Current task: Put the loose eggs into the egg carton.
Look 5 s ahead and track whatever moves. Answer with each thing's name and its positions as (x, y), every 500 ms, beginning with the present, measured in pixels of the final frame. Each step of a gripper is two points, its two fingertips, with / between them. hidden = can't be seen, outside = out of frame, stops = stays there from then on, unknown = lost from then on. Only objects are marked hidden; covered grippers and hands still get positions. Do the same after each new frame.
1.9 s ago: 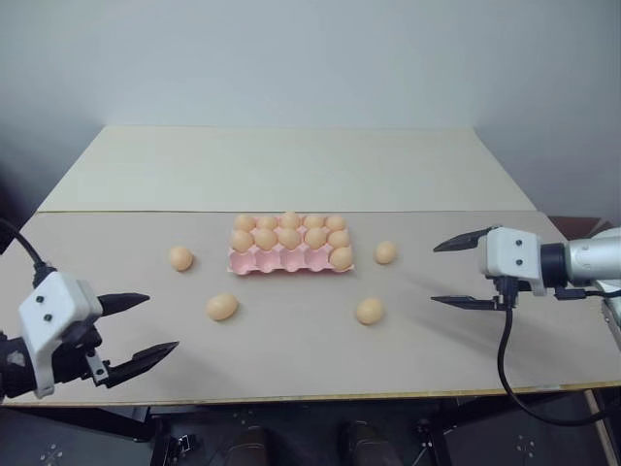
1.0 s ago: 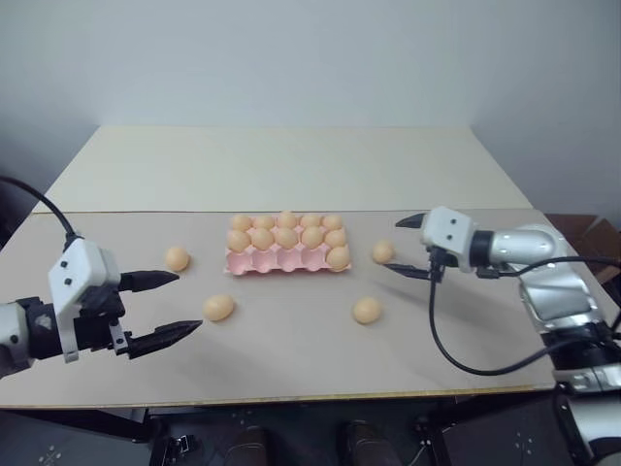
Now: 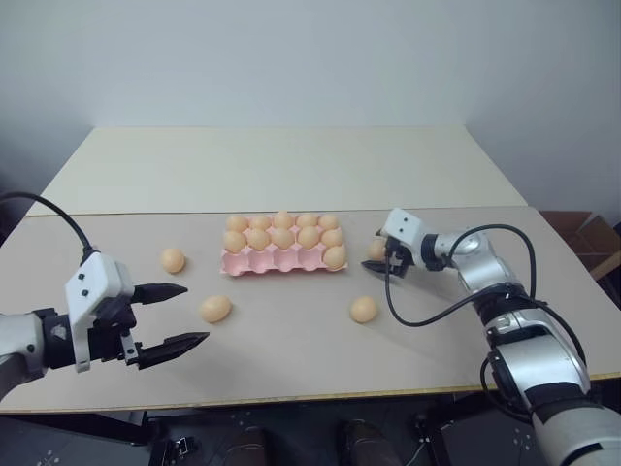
brown egg: (379, 249) (379, 249) (365, 227) (309, 245) (304, 257) (310, 258) (311, 258) (313, 258) (311, 258) (309, 258) hidden
brown egg: (363, 309) (363, 309) (358, 308) (362, 309) (360, 308) (364, 309) (365, 310) (367, 310) (365, 310) (358, 294) (318, 265)
right gripper: (375, 234)/(360, 263) (380, 237)/(366, 259) (365, 214)/(351, 241) (306, 230)/(296, 259) (318, 234)/(307, 272) (378, 264)/(369, 308) (401, 281)/(391, 326) (373, 283)/(364, 325) (363, 291)/(356, 326) (354, 281)/(347, 308) (315, 252)/(309, 278)

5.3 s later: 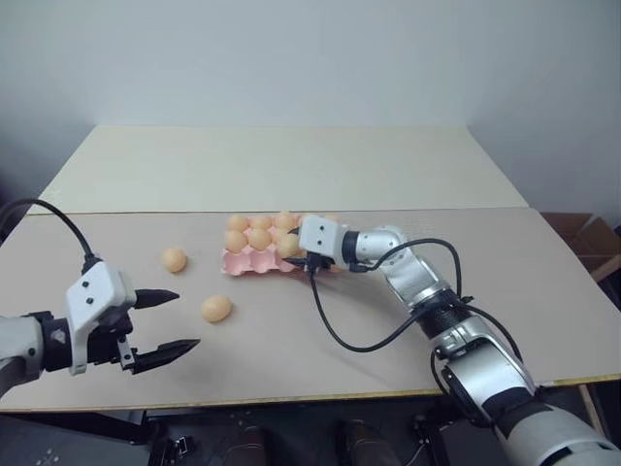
brown egg: (216, 309) (216, 308) (218, 307) (220, 306) (219, 304) (217, 302) (235, 275) (257, 242) (262, 257) (266, 258) (267, 258)
left gripper: (180, 296)/(201, 340) (158, 306)/(180, 347) (133, 319)/(156, 357) (137, 316)/(160, 350) (176, 304)/(196, 329) (215, 291)/(233, 309) (232, 265)/(250, 281) (252, 233)/(272, 249) (232, 230)/(254, 257) (155, 249)/(190, 269) (151, 251)/(186, 262)
right gripper: (287, 232)/(281, 259) (310, 243)/(302, 281) (339, 259)/(331, 304) (352, 265)/(342, 311) (357, 262)/(344, 306) (363, 259)/(346, 302) (364, 255)/(346, 297) (366, 250)/(346, 291) (374, 255)/(354, 296) (369, 265)/(356, 311) (367, 266)/(355, 313)

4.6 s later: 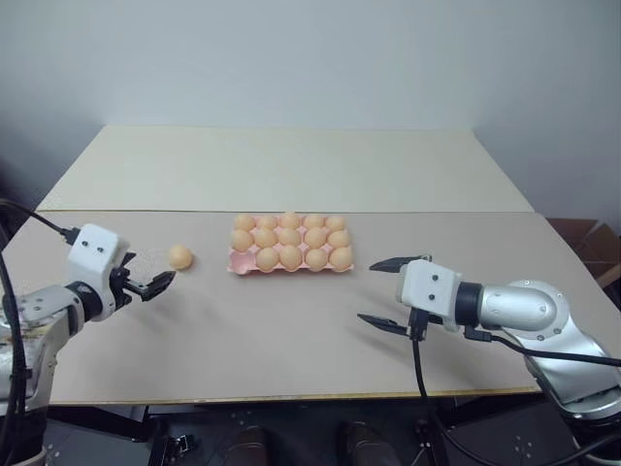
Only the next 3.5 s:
brown egg: (180, 257) (180, 258) (181, 259) (190, 247) (212, 239) (235, 252) (241, 260) (243, 259)
left gripper: (137, 253)/(176, 272) (154, 251)/(189, 260) (172, 249)/(203, 249) (181, 240)/(211, 244) (204, 230)/(233, 238) (218, 224)/(246, 241) (183, 243)/(212, 273) (158, 258)/(185, 295)
right gripper: (368, 268)/(356, 315) (366, 265)/(354, 312) (365, 262)/(352, 310) (368, 263)/(354, 309) (370, 261)/(355, 306) (370, 263)/(355, 308) (381, 264)/(367, 311) (402, 259)/(389, 309)

